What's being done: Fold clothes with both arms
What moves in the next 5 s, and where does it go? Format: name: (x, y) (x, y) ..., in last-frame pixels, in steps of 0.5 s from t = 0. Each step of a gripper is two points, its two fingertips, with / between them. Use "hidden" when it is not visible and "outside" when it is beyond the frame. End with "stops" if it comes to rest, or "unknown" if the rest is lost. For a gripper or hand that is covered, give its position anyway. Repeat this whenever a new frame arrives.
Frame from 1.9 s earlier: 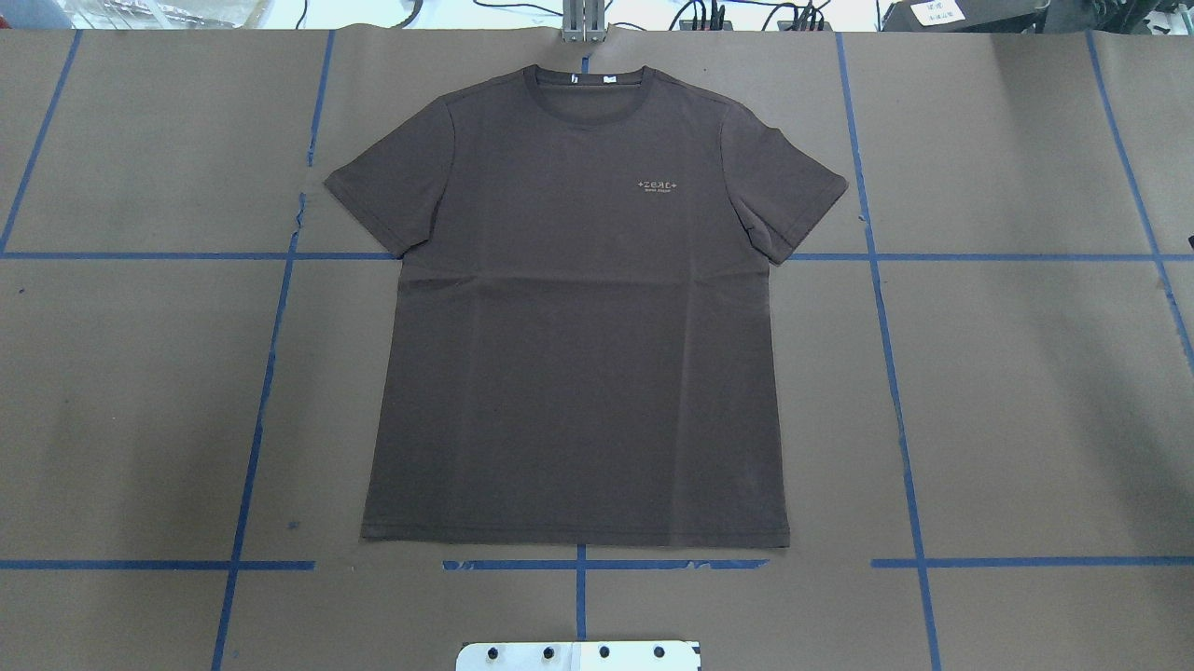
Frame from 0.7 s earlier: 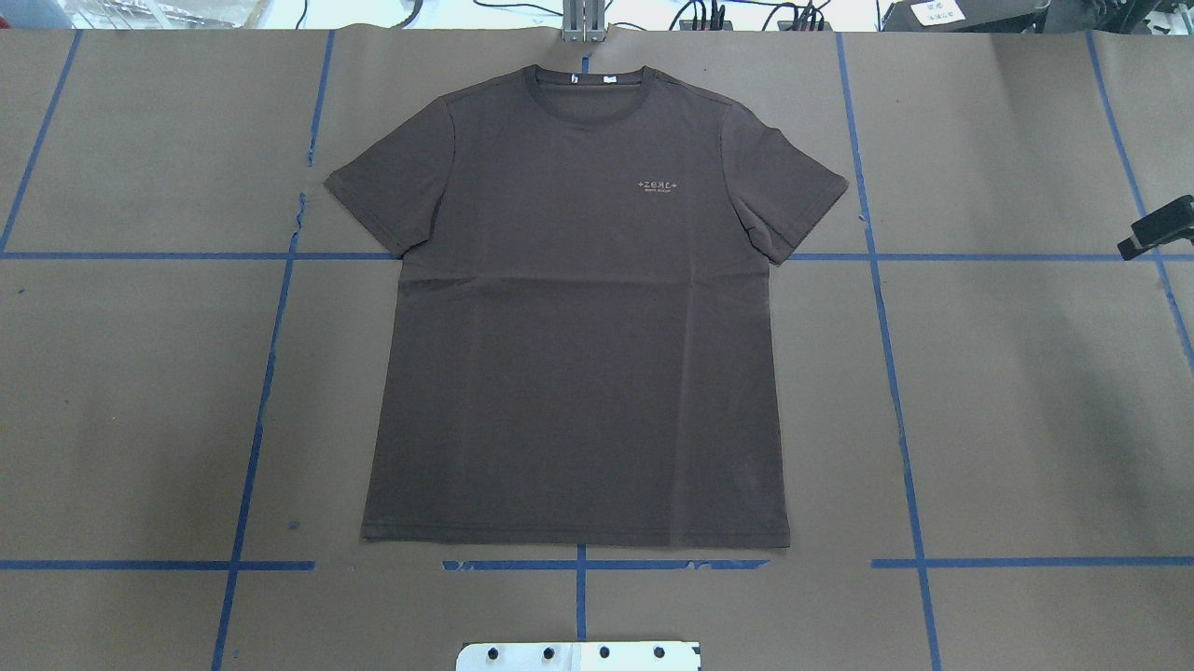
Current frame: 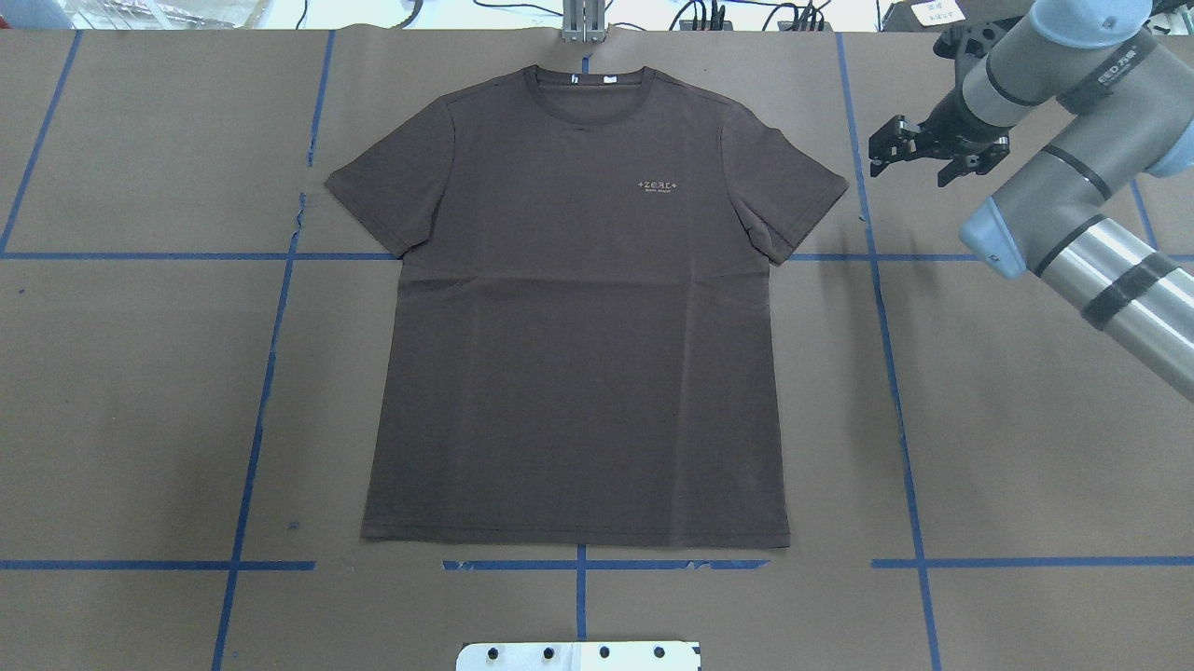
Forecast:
robot's left gripper: outside outside outside outside outside outside outside outside outside (100, 149)/(164, 156) (233, 169)/(291, 170)
robot's right gripper: (872, 172)/(934, 181) (824, 159)/(878, 174) (820, 176)/(869, 189) (824, 183)/(859, 192) (834, 185)/(835, 185) (750, 168)/(752, 168) (714, 165)/(715, 165) (686, 159)/(700, 164) (679, 156)/(734, 180) (761, 173)/(820, 202) (807, 192)/(867, 221)

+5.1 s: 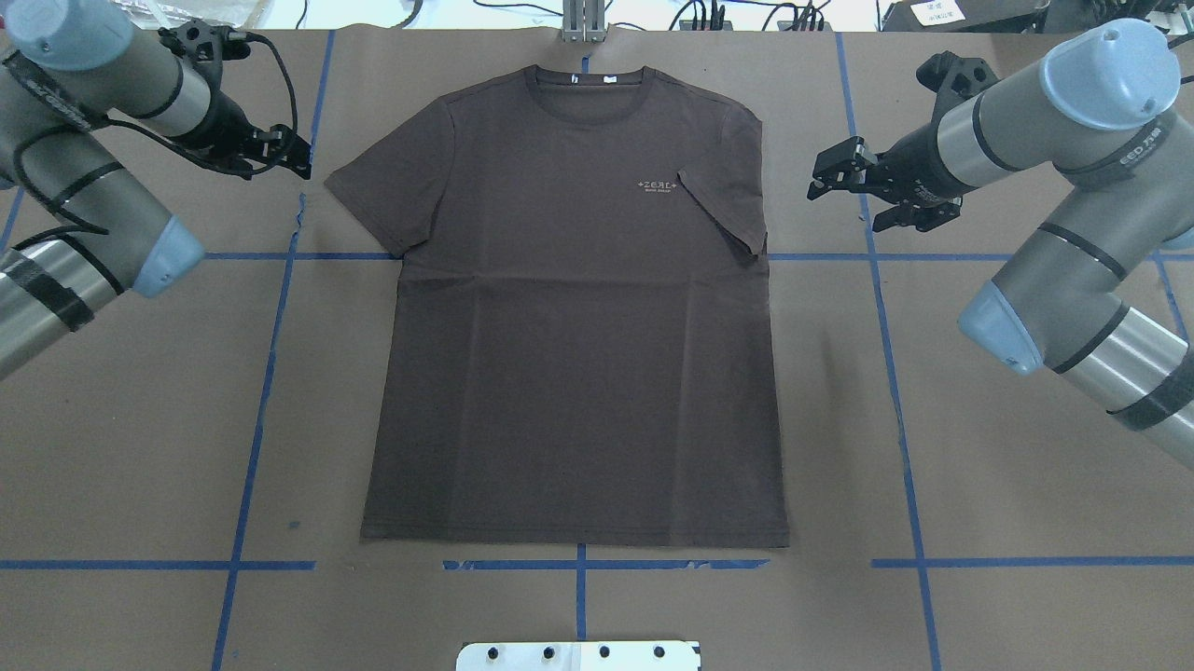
robot's left gripper: (249, 174)/(307, 174) (310, 185)/(356, 185) (319, 185)/(352, 186) (320, 183)/(350, 184) (331, 182)/(347, 182) (381, 156)/(382, 156) (444, 150)/(445, 150) (471, 164)/(473, 163) (453, 182)/(494, 175) (397, 242)/(444, 224) (387, 267)/(433, 245)
robot's right gripper: (811, 194)/(871, 223) (819, 200)/(879, 229) (823, 204)/(883, 233) (828, 209)/(888, 237) (830, 211)/(891, 239) (830, 210)/(890, 238) (826, 211)/(886, 238) (824, 212)/(885, 240) (768, 256)/(829, 282) (692, 395)/(756, 426) (736, 485)/(790, 524)

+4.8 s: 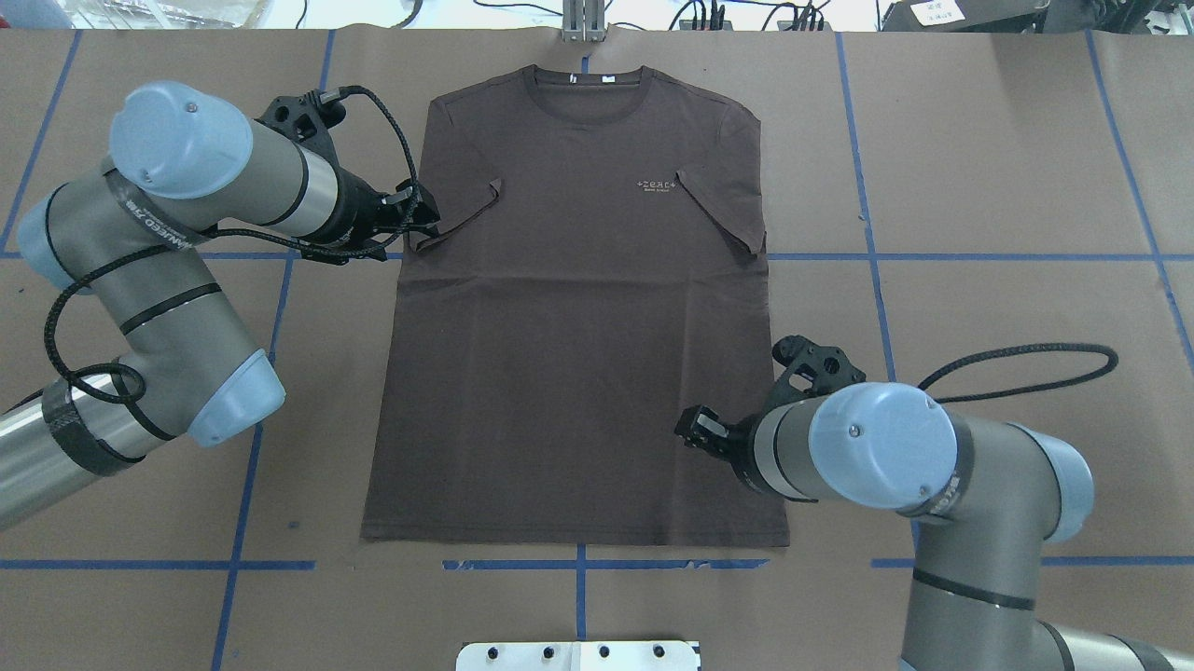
dark brown t-shirt: (582, 311) (582, 311) (582, 311) (582, 311) (582, 311) (582, 311) (582, 311) (582, 311) (582, 311) (586, 321) (591, 336)
robot's left gripper: (384, 258)/(431, 236) (402, 286)/(449, 265) (408, 295)/(456, 274) (410, 299)/(458, 278) (417, 347)/(468, 325) (363, 500)/(414, 479) (346, 537)/(395, 518) (345, 540)/(391, 522) (369, 535)/(387, 528) (392, 530)/(393, 529) (407, 595)/(409, 594)
robot's right gripper: (712, 464)/(770, 501) (750, 507)/(804, 546) (752, 521)/(803, 557) (767, 532)/(784, 544) (770, 527)/(772, 528) (770, 527)/(771, 528) (770, 527)/(771, 528) (771, 527)/(772, 529) (772, 526)/(773, 528) (775, 526)/(777, 527) (814, 574)/(815, 575)

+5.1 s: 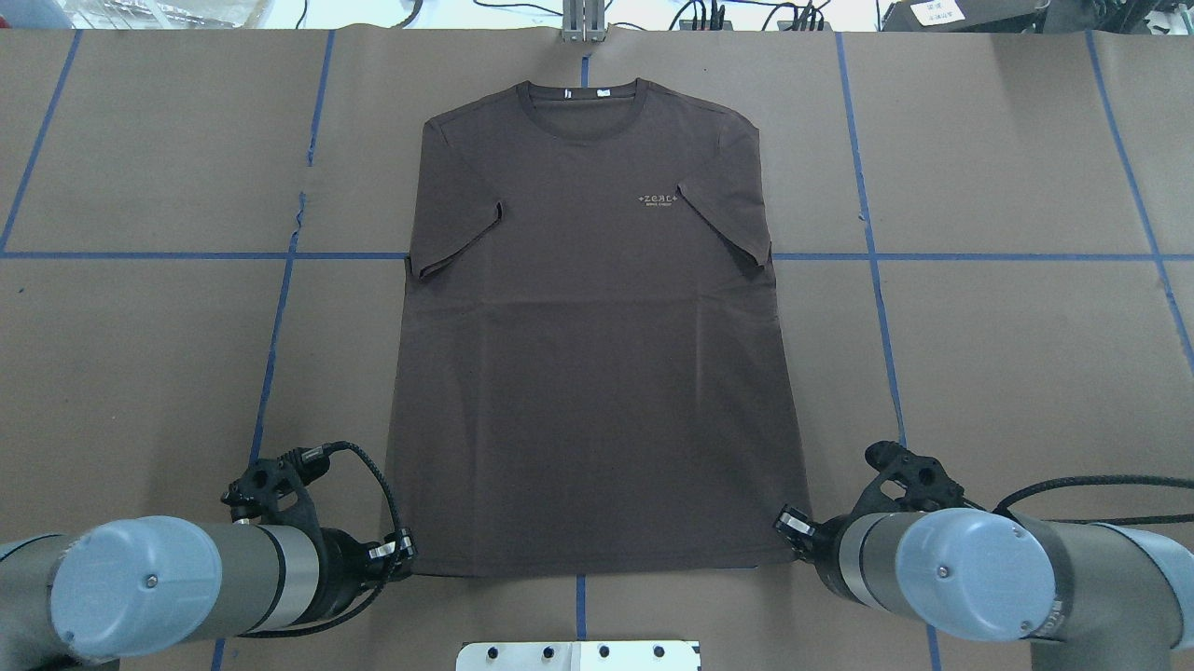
dark brown t-shirt: (591, 337) (596, 383) (596, 340) (590, 281) (588, 271) stops
robot's left gripper: (407, 616)/(408, 615) (414, 613)/(416, 612) (415, 387)/(416, 386) (402, 244)/(403, 244) (398, 200)/(399, 199) (407, 184)/(409, 183) (399, 176)/(421, 165) (380, 193)/(411, 177) (380, 195)/(412, 179) (382, 191)/(413, 174) (384, 185)/(416, 168)
robot's right gripper: (819, 589)/(821, 590) (819, 550)/(820, 551) (767, 368)/(769, 369) (769, 229)/(771, 229) (755, 181)/(756, 182) (757, 176)/(758, 177) (742, 163)/(759, 172) (758, 229)/(792, 250) (760, 319)/(795, 346) (763, 336)/(798, 361) (778, 354)/(783, 357)

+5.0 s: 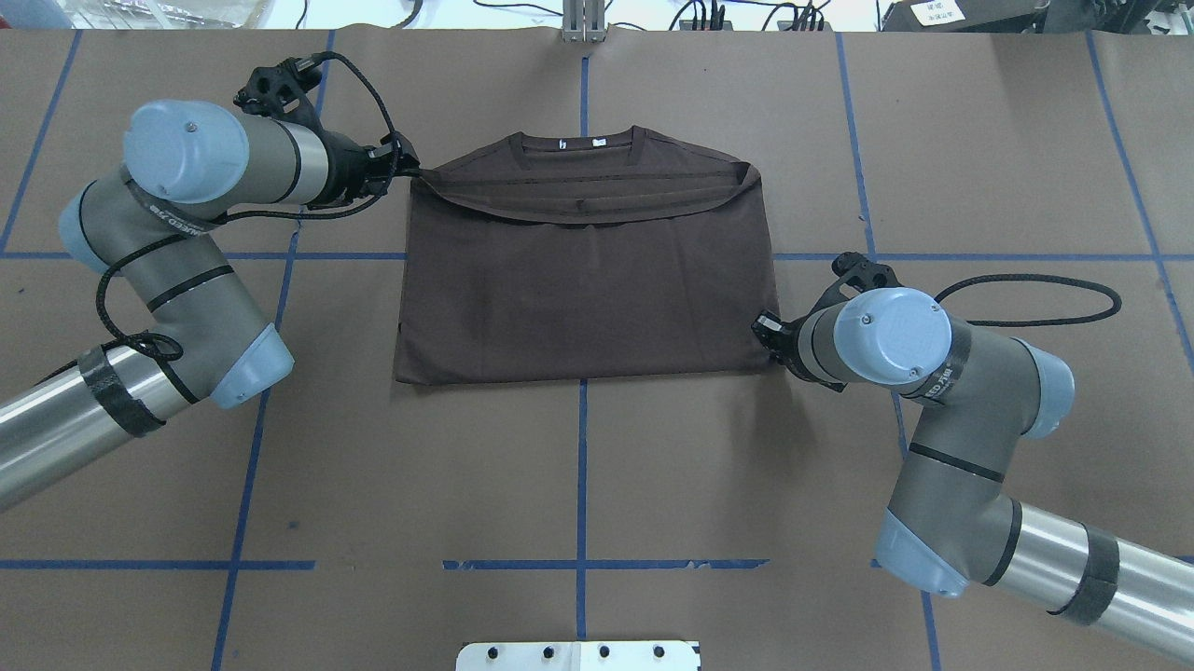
dark brown t-shirt: (588, 261) (600, 283) (666, 376) (684, 426) (694, 455) (694, 455) (694, 455) (694, 455) (693, 454) (639, 420) (598, 379)
robot's left gripper: (384, 186)/(416, 169) (388, 178)/(420, 161) (392, 175)/(424, 157) (392, 219)/(423, 201) (432, 336)/(462, 318) (440, 427)/(474, 410) (444, 455)/(478, 440) (448, 456)/(476, 444) (459, 447)/(460, 447) (421, 350)/(422, 349) (430, 220)/(431, 219)
robot's right gripper: (775, 351)/(786, 358) (787, 381)/(789, 382) (820, 566)/(822, 567) outside (780, 543)/(856, 582) (771, 496)/(844, 537) (770, 492)/(843, 533) (772, 492)/(845, 533) (773, 492)/(845, 533) (763, 486)/(835, 528) (736, 463)/(806, 506)

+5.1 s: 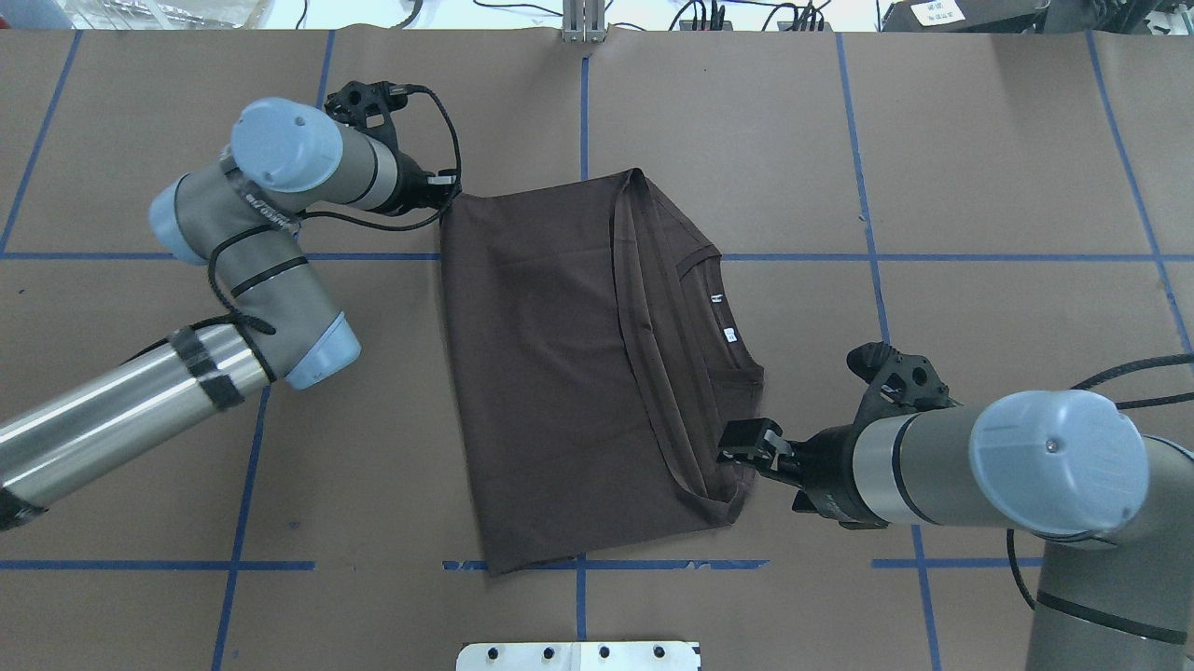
dark brown t-shirt: (591, 371) (576, 330) stops
robot's left gripper: (439, 204)/(440, 204) (457, 153)/(458, 152) (454, 138)/(472, 133) (430, 147)/(475, 135) (420, 153)/(465, 141) (417, 155)/(463, 143) (415, 157)/(461, 145) (412, 160)/(457, 148) (411, 161)/(456, 149) (415, 154)/(460, 142) (419, 149)/(464, 136)
robot's right gripper: (726, 458)/(796, 500) (673, 422)/(739, 463) (645, 411)/(713, 442) (614, 418)/(684, 421) (615, 450)/(661, 443) (623, 461)/(661, 453) (648, 457)/(648, 457) (686, 464)/(686, 464) (677, 471)/(709, 464) (653, 448)/(724, 461) (658, 446)/(710, 476)

